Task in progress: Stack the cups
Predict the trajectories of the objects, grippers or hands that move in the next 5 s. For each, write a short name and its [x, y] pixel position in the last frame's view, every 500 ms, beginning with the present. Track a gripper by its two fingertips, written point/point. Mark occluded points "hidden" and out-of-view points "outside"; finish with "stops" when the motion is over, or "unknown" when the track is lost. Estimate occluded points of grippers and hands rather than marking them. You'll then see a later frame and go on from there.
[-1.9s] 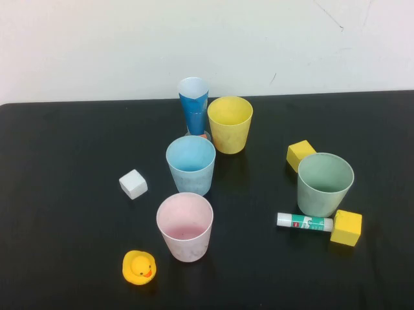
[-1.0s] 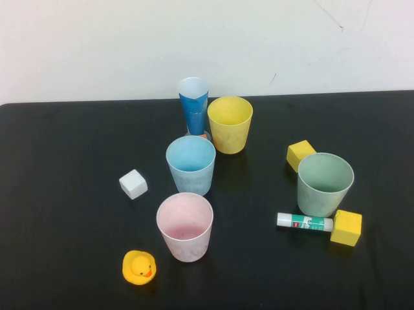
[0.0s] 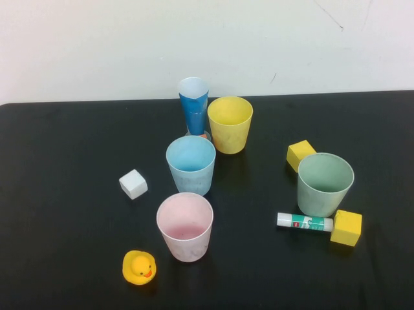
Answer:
pink cup: [185, 226] [185, 226] [185, 226] [185, 226] [185, 226] [183, 226] [193, 183] [186, 123] [190, 158] stops
robot's left gripper: outside outside outside [56, 201]/[56, 201] [135, 205]/[159, 219] [149, 206]/[174, 218] [178, 187]/[179, 188] [177, 110]/[177, 110] [174, 117]/[186, 125] [115, 9]/[116, 9] [44, 156]/[44, 156]
robot's right gripper: outside outside outside outside outside outside outside outside outside outside [344, 199]/[349, 181]

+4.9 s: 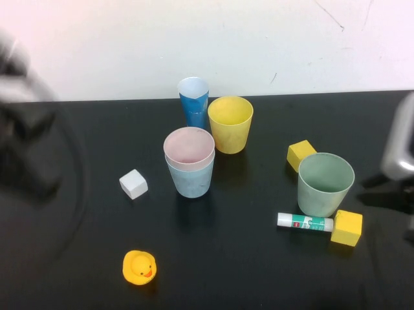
green cup: [324, 184] [315, 159] [305, 133] [276, 113] [234, 97] [231, 109] [228, 115] [233, 115] [221, 94] [199, 74] [195, 105]
yellow cup: [230, 124] [230, 124] [230, 124] [230, 124] [230, 124] [230, 124] [228, 124] [233, 123] [218, 104] [193, 86] [192, 116]
tall blue conical beaker: [195, 109] [195, 109] [195, 109] [195, 109] [195, 109] [195, 109] [186, 107] [160, 108] [145, 110] stops
robot's left gripper: [50, 117]/[50, 117] [8, 260]/[8, 260] outside outside outside stops
robot's right gripper: [363, 199]/[366, 191] [313, 202]/[318, 177] [310, 200]/[311, 196] [257, 88]/[257, 84] [228, 113]/[228, 109] [235, 120]/[236, 114] [230, 123]/[232, 109] [228, 141]/[231, 119] [227, 108]/[228, 105] [186, 119]/[186, 115] [192, 143]/[192, 139]

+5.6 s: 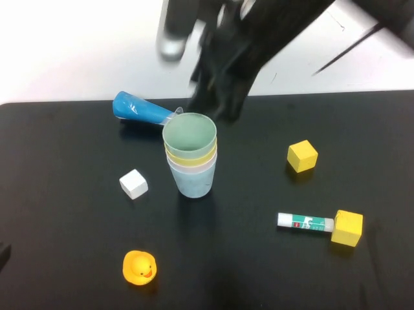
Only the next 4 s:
robot's left gripper: outside outside outside [14, 285]/[15, 285] [14, 283]/[14, 283] outside outside stops
robot's right gripper: [192, 108]/[195, 86] outside outside outside outside outside outside outside outside

